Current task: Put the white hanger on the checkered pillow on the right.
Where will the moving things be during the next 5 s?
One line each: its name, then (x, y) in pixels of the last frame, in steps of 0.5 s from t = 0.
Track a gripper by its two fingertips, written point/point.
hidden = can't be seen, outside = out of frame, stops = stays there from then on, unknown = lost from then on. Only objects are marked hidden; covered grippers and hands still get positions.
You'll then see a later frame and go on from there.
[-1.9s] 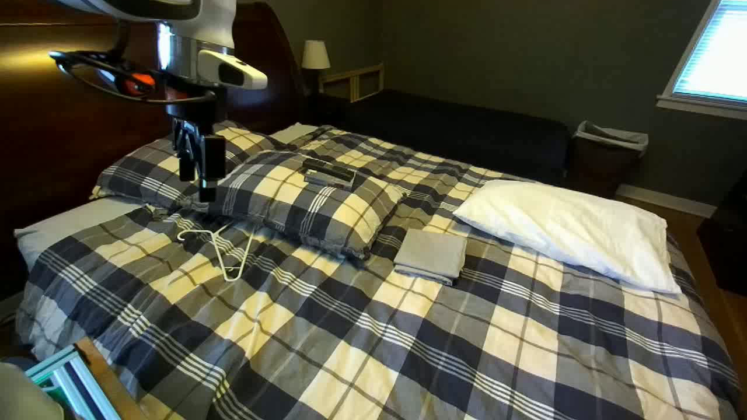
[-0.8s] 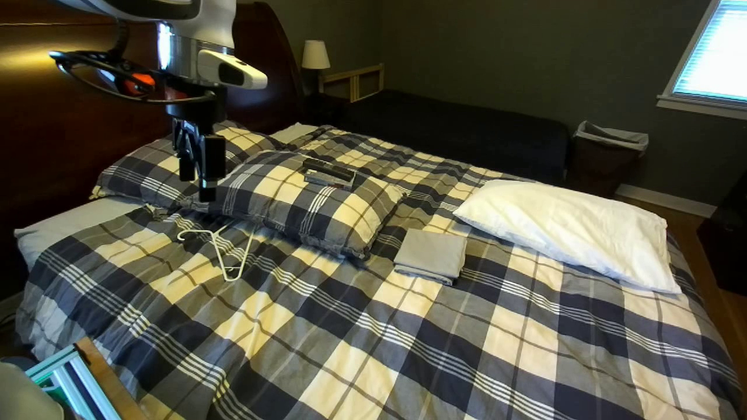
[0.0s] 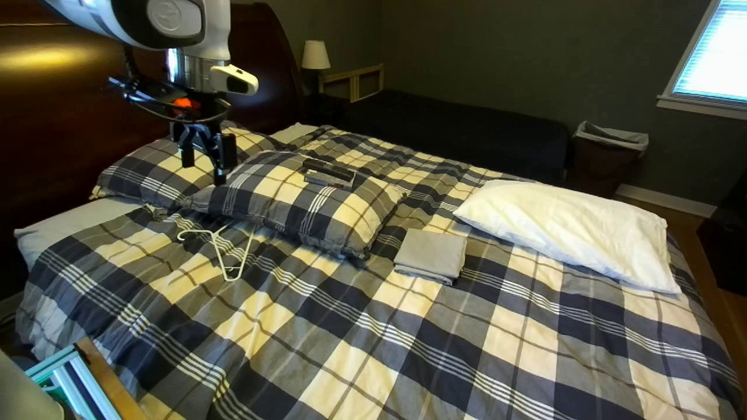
gripper: (221, 184)/(191, 168) (217, 191)/(183, 179) (235, 187)/(200, 177) (255, 196)/(223, 192) (247, 202)/(216, 198) (246, 217)/(216, 217) (257, 236)/(228, 236) (260, 243)/(237, 242) (255, 245)/(240, 245) (254, 249)/(246, 248) (253, 248)/(245, 248)

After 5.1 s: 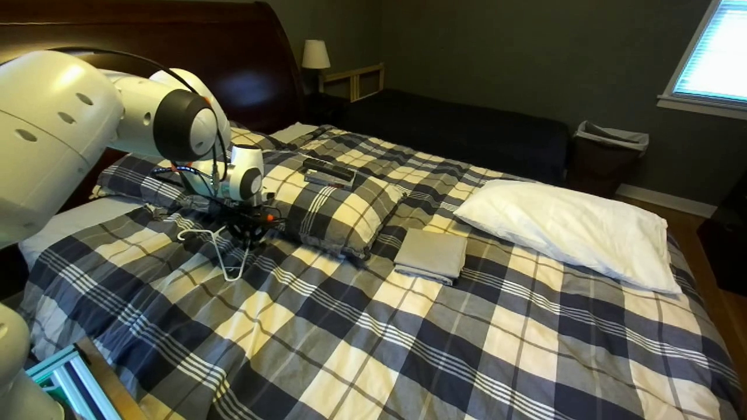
white plastic hanger: (230, 241) (225, 249) (216, 264) (207, 263) (212, 242) (213, 231) (223, 178) (221, 130) (226, 120) (231, 113) (246, 92)
gripper: (252, 248)/(246, 248) (247, 260)/(244, 260) (242, 274)/(239, 274) (240, 263)/(237, 264) (241, 238)/(238, 240) (243, 232)/(240, 233) (247, 195)/(244, 195) (241, 147)/(238, 147) (249, 136)/(246, 135) (252, 130)/(249, 130) (274, 107)/(271, 106)

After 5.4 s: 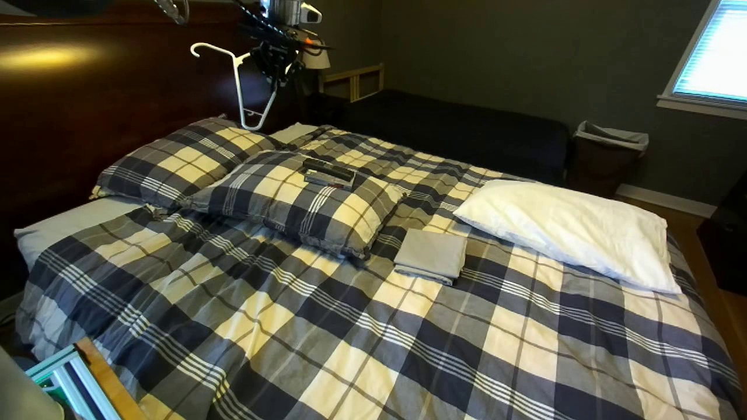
white plastic hanger: (258, 75) (252, 92) (244, 111) (240, 121) (257, 133) (267, 145) (268, 147) (276, 142) (273, 142) (267, 143) (264, 141)
gripper: (280, 94)/(277, 93) (264, 98)/(261, 97) (251, 127)/(248, 126) (251, 135)/(249, 133) (268, 140)/(266, 139) (277, 159)/(274, 158) (278, 158)/(276, 158) (290, 154)/(288, 154) (290, 152)/(287, 152) (282, 154)/(279, 154) (280, 153)/(278, 153)

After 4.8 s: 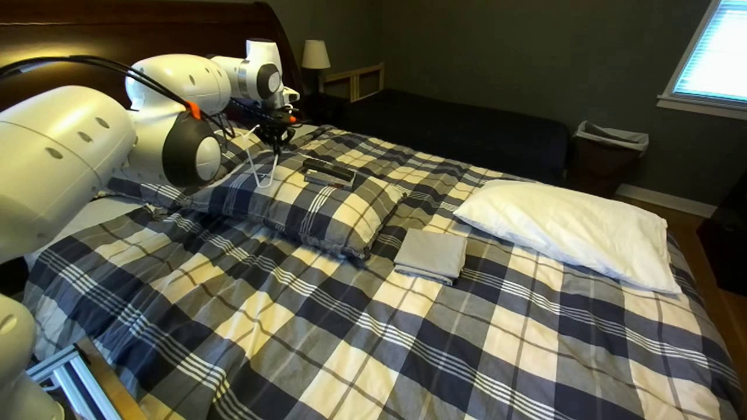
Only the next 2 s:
white plastic hanger: (264, 144) (264, 138) (278, 138) (280, 145) (288, 165)

